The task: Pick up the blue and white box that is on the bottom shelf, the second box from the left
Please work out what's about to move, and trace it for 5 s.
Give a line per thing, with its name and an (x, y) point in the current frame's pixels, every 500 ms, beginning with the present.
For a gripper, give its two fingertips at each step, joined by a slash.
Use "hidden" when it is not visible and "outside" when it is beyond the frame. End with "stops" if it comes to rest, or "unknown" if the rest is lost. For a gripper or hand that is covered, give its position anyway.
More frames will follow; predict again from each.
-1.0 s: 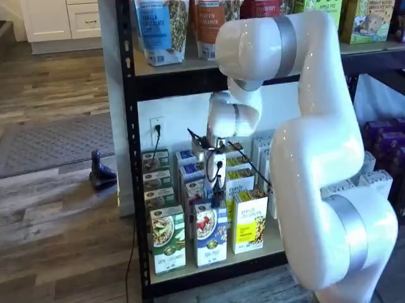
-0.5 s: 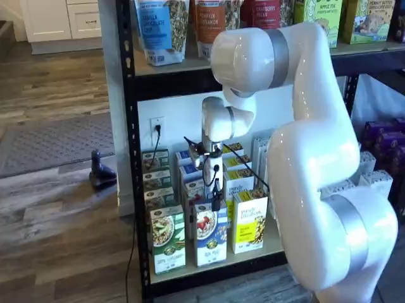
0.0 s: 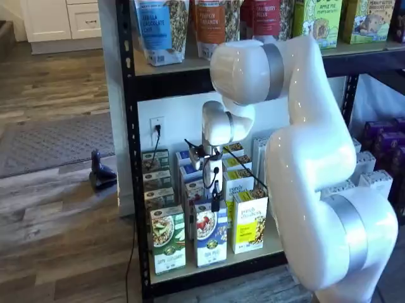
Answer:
gripper: (215, 211)/(211, 199) (215, 213)/(211, 200) (215, 217)/(210, 204) (215, 224)/(209, 212) (216, 228)/(211, 218) (216, 229)/(213, 221) (217, 229)/(214, 221) (218, 229)/(214, 221) (218, 230)/(215, 222) (220, 226)/(217, 218) (222, 221)/(219, 214)

